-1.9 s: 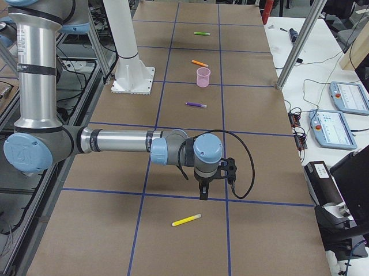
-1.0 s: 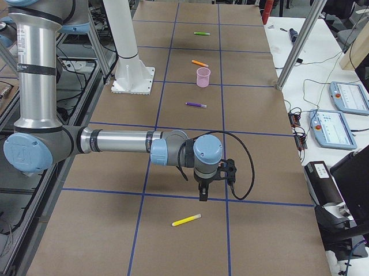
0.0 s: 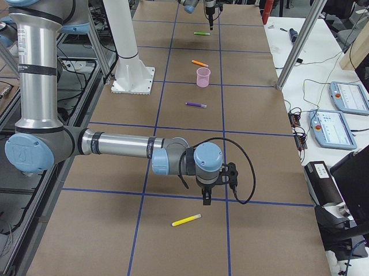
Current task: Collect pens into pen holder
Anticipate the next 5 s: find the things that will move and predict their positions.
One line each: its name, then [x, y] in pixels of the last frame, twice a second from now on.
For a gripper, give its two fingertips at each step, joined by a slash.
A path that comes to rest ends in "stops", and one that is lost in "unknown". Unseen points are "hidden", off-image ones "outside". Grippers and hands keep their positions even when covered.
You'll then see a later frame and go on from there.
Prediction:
robot's left gripper: [211, 27]/[211, 32] [209, 32]/[209, 36] [207, 34]/[207, 39] [204, 34]/[203, 38] stops

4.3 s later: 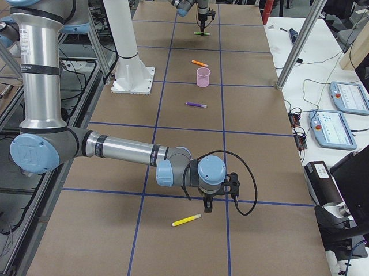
green marker pen: [202, 34] [204, 31] [206, 28] [208, 24] [213, 22] [217, 19] [222, 17] stops
robot's left gripper: [203, 36]/[202, 37] [203, 36]/[203, 37] [205, 33]/[205, 34] [209, 26]/[209, 27] [216, 20]/[216, 21] [220, 19]/[221, 20] [222, 19]/[223, 20] stops
robot's right gripper: [207, 184]/[207, 205] [207, 184]/[207, 205] [208, 183]/[209, 204] [210, 181]/[212, 202] [212, 187]/[216, 206] [205, 197]/[210, 217] [198, 201]/[203, 221] [192, 206]/[197, 225] [191, 209]/[196, 228] [193, 208]/[199, 226] [194, 210]/[199, 225]

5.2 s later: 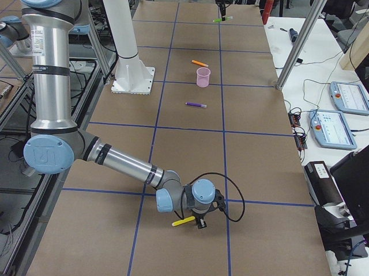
green marker pen: [223, 20] [223, 20] [223, 20] [223, 20] [223, 20] [223, 19] [223, 21] [221, 30] [219, 39] [218, 48] [217, 58]
yellow marker pen: [187, 220] [187, 220] [187, 220] [187, 220] [187, 220] [189, 215] [194, 209] [209, 198] [222, 188] [229, 181] [236, 173]
robot's left gripper: [223, 22]/[224, 23] [223, 22]/[224, 23] [224, 22]/[224, 23] [224, 22]/[224, 23] [224, 22]/[224, 23] [224, 22]/[224, 22] [225, 20]/[226, 21] [225, 28]/[226, 29] [218, 41]/[219, 42] [212, 54]/[213, 55] [218, 62]/[219, 63]
robot's right gripper: [194, 210]/[198, 224] [197, 211]/[200, 220] [197, 213]/[199, 218] [197, 212]/[199, 219] [197, 212]/[199, 218] [197, 214]/[198, 217] [203, 204]/[205, 207] [221, 195]/[222, 198] [235, 183]/[236, 187] [247, 171]/[248, 175] [252, 166]/[253, 169]

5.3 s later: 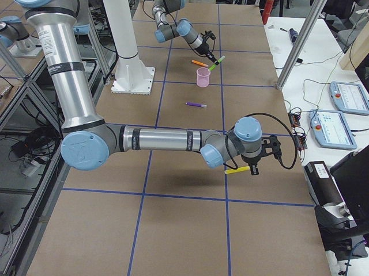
green marker pen: [217, 64] [212, 66] [208, 69] [205, 75] stops
yellow marker pen: [240, 169] [240, 169] [241, 168] [242, 164] [244, 147] [245, 126] [243, 116] [241, 109] [238, 104] [236, 101] [235, 99]
robot's left gripper: [217, 64]/[218, 65] [214, 66]/[215, 67] [209, 69]/[210, 70] [207, 67]/[209, 70] [204, 56]/[206, 61] [208, 46]/[209, 53] [209, 47]/[207, 55] [208, 58]/[204, 65] [206, 61]/[203, 68] stops
robot's right gripper: [253, 165]/[253, 169] [253, 165]/[254, 168] [253, 164]/[254, 167] [255, 160]/[256, 164] [260, 148]/[261, 151] [258, 123]/[258, 126] [256, 108]/[257, 111] [254, 104]/[255, 106] [250, 98]/[251, 101] [248, 95]/[248, 98] [246, 94]/[247, 97]

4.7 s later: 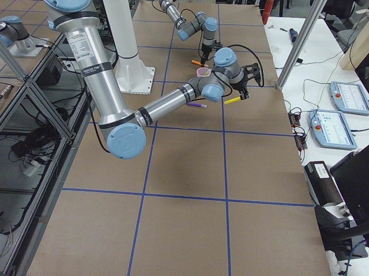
yellow marker pen: [235, 99] [235, 99] [235, 98] [234, 97] [234, 96] [233, 93] [231, 85] [228, 78] [220, 69] [212, 61] [210, 62]
orange marker pen: [199, 63] [199, 63] [199, 63] [199, 64] [199, 64] [199, 64] hidden hidden hidden [223, 34] [223, 35]
robot's left gripper: [206, 62]/[202, 68] [206, 63]/[203, 69] [206, 64]/[203, 69] [205, 66]/[204, 69] [204, 67]/[203, 69] [204, 66]/[204, 68] [209, 61]/[208, 62] [223, 43]/[223, 44] [228, 36]/[228, 37] stops
robot's right gripper: [247, 95]/[247, 97] [247, 93]/[247, 96] [247, 92]/[247, 95] [247, 92]/[247, 94] [246, 92]/[247, 94] [246, 90]/[247, 93] [247, 84]/[247, 87] [240, 71]/[241, 74] [224, 60]/[225, 62] [217, 54]/[217, 56] [217, 56]/[217, 57]

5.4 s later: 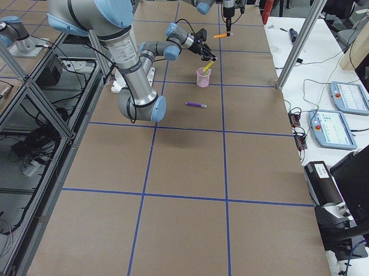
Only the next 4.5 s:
yellow marker pen: [209, 65] [207, 69] [206, 72] [204, 75] hidden hidden hidden hidden hidden hidden
orange marker pen: [223, 35] [224, 35] [225, 35] [225, 36] [223, 40] [221, 44] [220, 48] hidden hidden hidden
robot's left gripper: [228, 37]/[228, 38] [228, 37]/[228, 38] [228, 37]/[228, 38] [231, 36]/[231, 37] [234, 37]/[234, 38] [229, 41]/[230, 41] [222, 48]/[222, 48] [217, 56]/[217, 56] [216, 60]/[217, 61] [216, 66]/[217, 67]
robot's right gripper: [215, 59]/[216, 61] [212, 61]/[212, 63] [210, 61]/[211, 67] [210, 56]/[210, 65] [213, 70]/[213, 80] [211, 85]/[210, 95] [210, 92]/[210, 102] [210, 95]/[210, 105] stops

